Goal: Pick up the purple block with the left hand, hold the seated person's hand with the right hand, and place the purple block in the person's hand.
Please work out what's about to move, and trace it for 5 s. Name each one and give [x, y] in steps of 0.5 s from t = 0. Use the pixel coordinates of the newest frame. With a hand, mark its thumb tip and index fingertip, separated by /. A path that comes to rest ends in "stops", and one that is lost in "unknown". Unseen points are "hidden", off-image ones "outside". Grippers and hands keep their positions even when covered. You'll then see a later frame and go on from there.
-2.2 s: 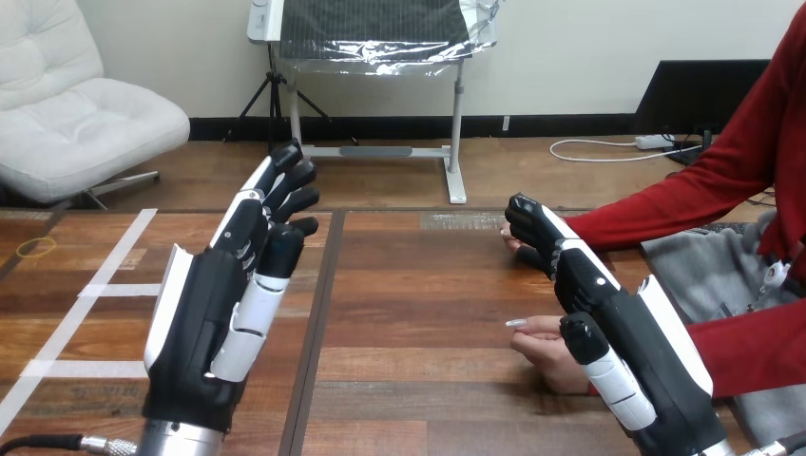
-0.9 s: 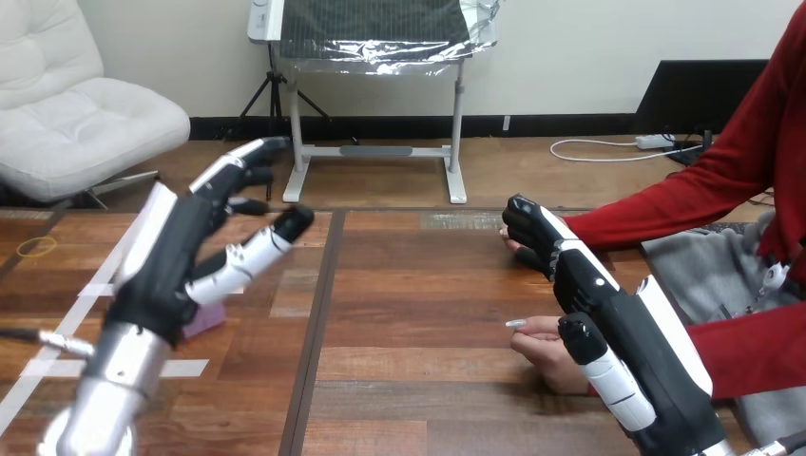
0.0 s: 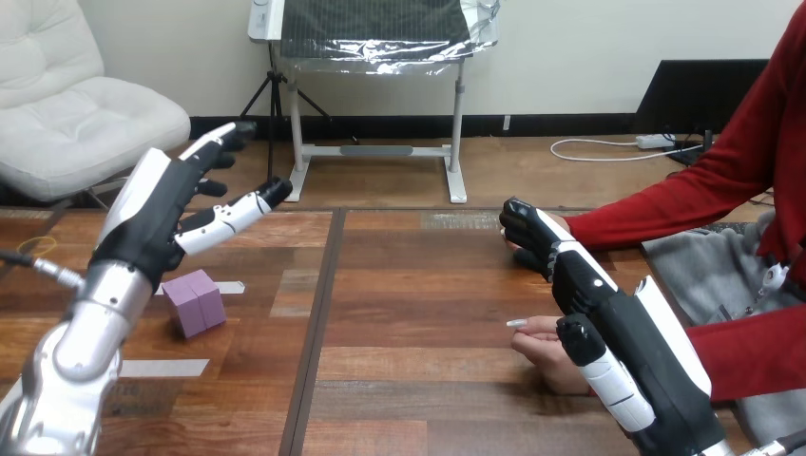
purple block: [194, 304] [194, 304] [194, 304] [194, 304] [181, 302] [169, 300] [163, 300] [163, 301] [166, 304] [179, 312] [186, 322]
left robot hand: [287, 185]/[252, 126] [297, 210]/[261, 157] [296, 246]/[259, 193] [275, 267]/[234, 219] [262, 275]/[220, 225] [249, 284]/[205, 232] [243, 288]/[198, 233] [240, 289]/[196, 232] [233, 293]/[196, 231] [240, 288]/[211, 243] [253, 273]/[222, 248]

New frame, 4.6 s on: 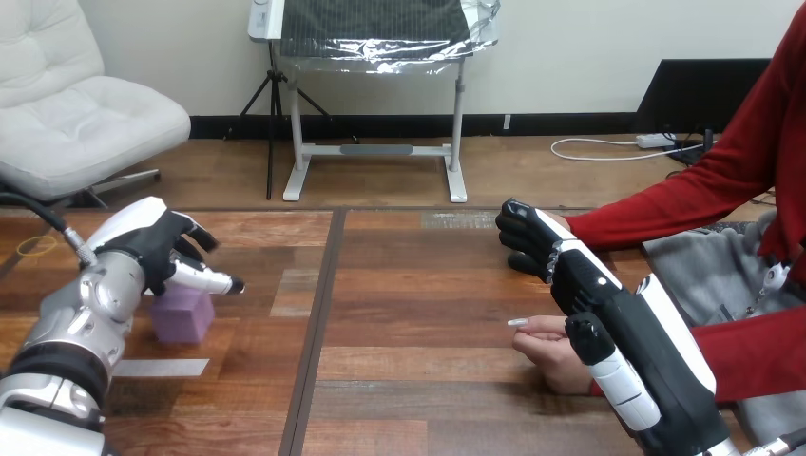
purple block: [183, 314] [187, 324] [190, 330] stops
left robot hand: [242, 287]/[214, 246] [255, 270]/[224, 248] [267, 249]/[233, 240] [276, 222]/[244, 213] [283, 195]/[257, 185] [276, 193]/[249, 173] [267, 223]/[236, 185] [261, 262]/[229, 208] [258, 282]/[224, 230] [256, 300]/[221, 249] [255, 311]/[218, 260]

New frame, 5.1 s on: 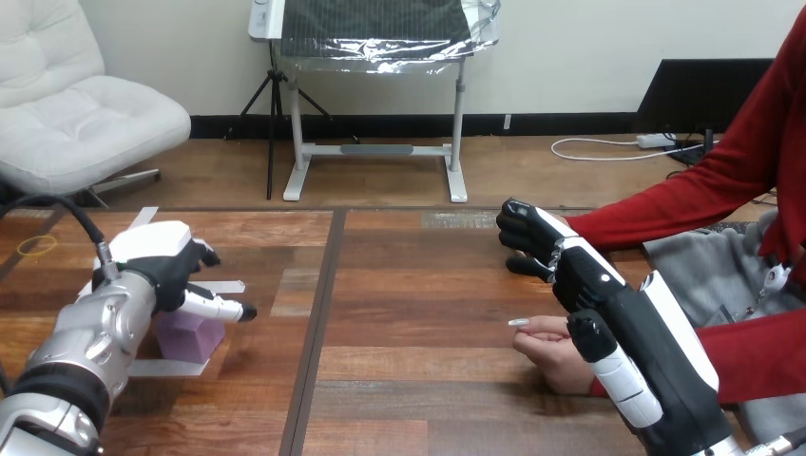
purple block: [190, 330] [190, 330] [190, 330] [189, 331] [188, 331] [183, 333] [170, 337] [167, 335] [169, 329] [189, 312] [220, 298]
left robot hand: [254, 312]/[218, 262] [249, 322]/[213, 273] [249, 341]/[215, 293] [241, 345]/[218, 297] [232, 348]/[220, 301] [224, 348]/[216, 303] [217, 342]/[202, 302] [216, 336]/[199, 297] [220, 329]/[202, 290] [232, 313]/[215, 272] [257, 299]/[239, 257]
right robot hand: [576, 314]/[508, 203] [574, 316]/[505, 204] [574, 316]/[505, 204] [574, 316]/[505, 204] [574, 315]/[505, 204] [575, 315]/[506, 204] [577, 314]/[507, 203] [578, 311]/[508, 199] [578, 307]/[508, 194] [578, 301]/[508, 187] [570, 301]/[503, 192]

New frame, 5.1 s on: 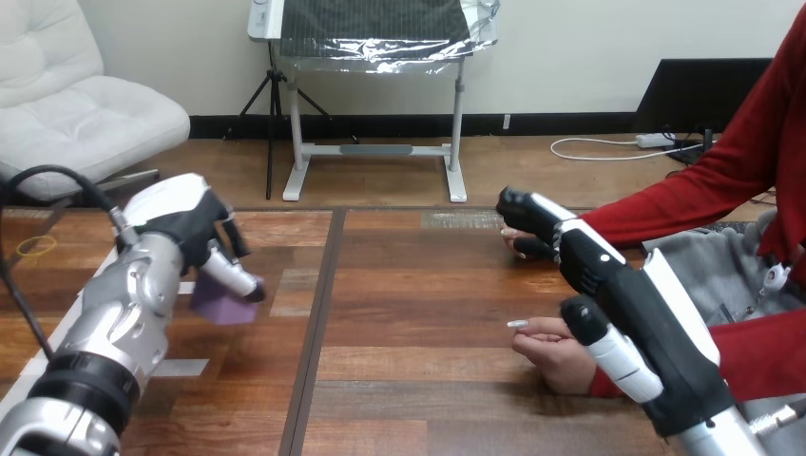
purple block: [227, 295] [244, 284] [258, 276] [258, 281] [257, 286] [256, 287] [256, 284] [259, 279] [256, 278] [250, 274] [250, 273]
left robot hand: [262, 296]/[244, 254] [283, 284]/[265, 240] [300, 276]/[282, 230] [299, 281]/[281, 236] [299, 286]/[281, 241] [298, 286]/[280, 241] [298, 282]/[281, 237] [302, 278]/[284, 232] [300, 276]/[282, 230] [295, 272]/[276, 226] [295, 270]/[276, 224]
right robot hand: [568, 301]/[502, 194] [548, 302]/[513, 197] [534, 300]/[525, 197] [548, 281]/[542, 182] [561, 262]/[559, 167] [562, 259]/[564, 164] [559, 275]/[560, 179] [562, 309]/[560, 197] [582, 326]/[571, 206] [597, 340]/[577, 225] [606, 366]/[578, 257]

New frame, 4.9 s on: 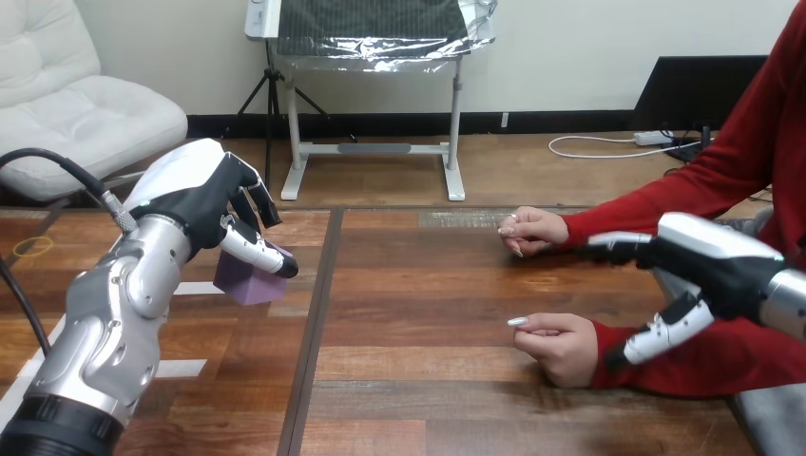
purple block: [249, 273] [250, 271] [250, 268] [249, 267] [249, 264] [249, 261] [252, 258] stops
left robot hand: [295, 271]/[276, 224] [295, 267]/[275, 222] [294, 265]/[274, 220] [293, 264]/[273, 219] [293, 261]/[272, 215] [293, 259]/[271, 212] [296, 256]/[272, 209] stops
right robot hand: [604, 363]/[577, 252] [612, 377]/[583, 276] [621, 397]/[592, 302] [631, 412]/[604, 318] [633, 400]/[604, 310] [625, 392]/[598, 311] [620, 387]/[602, 311] [618, 384]/[612, 301] [612, 387]/[613, 300] stops
human hand (nearer the camera) on the left: [509, 321]/[514, 339] [507, 323]/[511, 340] [506, 324]/[509, 340] [503, 324]/[508, 340] [500, 326]/[506, 341] [498, 329]/[504, 343] [492, 333]/[500, 346] [487, 336]/[495, 349] stops

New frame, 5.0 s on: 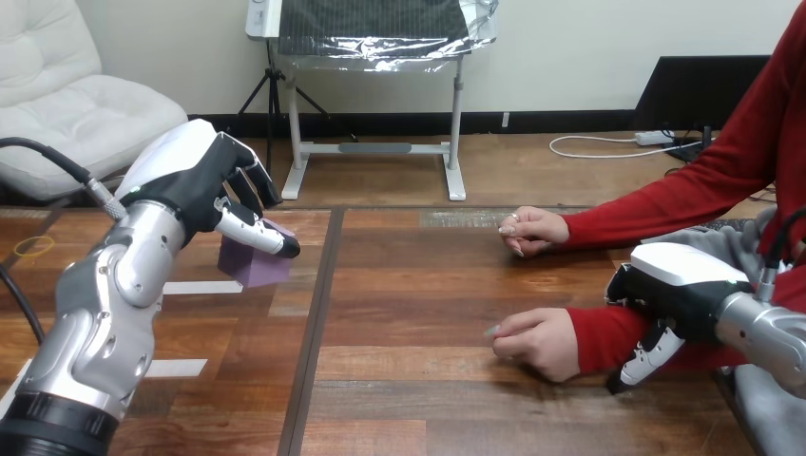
purple block: [257, 254] [261, 253] [274, 254] [297, 257] [325, 256] [348, 247] [370, 242] [394, 246] [410, 247] [419, 248] [425, 251]
left robot hand: [298, 251]/[276, 204] [302, 249]/[280, 204] [314, 249]/[290, 205] [335, 252]/[310, 208] [362, 250]/[339, 206] [385, 242]/[362, 198] [408, 235]/[385, 192] [431, 239]/[409, 196] [453, 241]/[430, 198] [467, 242]/[444, 200] [475, 245]/[452, 203]
right robot hand: [608, 387]/[608, 300] [608, 383]/[608, 297] [606, 372]/[610, 287] [594, 356]/[600, 273] [581, 345]/[586, 259] [565, 335]/[574, 251] [551, 327]/[562, 244] [537, 320]/[550, 236] [528, 317]/[542, 234] [527, 319]/[542, 237] [530, 323]/[544, 242]
human hand (nearer the camera) on the left: [486, 333]/[492, 346] [482, 331]/[490, 346] [479, 319]/[487, 335] [468, 288]/[469, 315] [458, 249]/[440, 310] [452, 228]/[422, 308] [446, 212]/[406, 301] [431, 201]/[398, 289] [432, 208]/[406, 283] [441, 218]/[417, 284] [446, 223]/[421, 286]

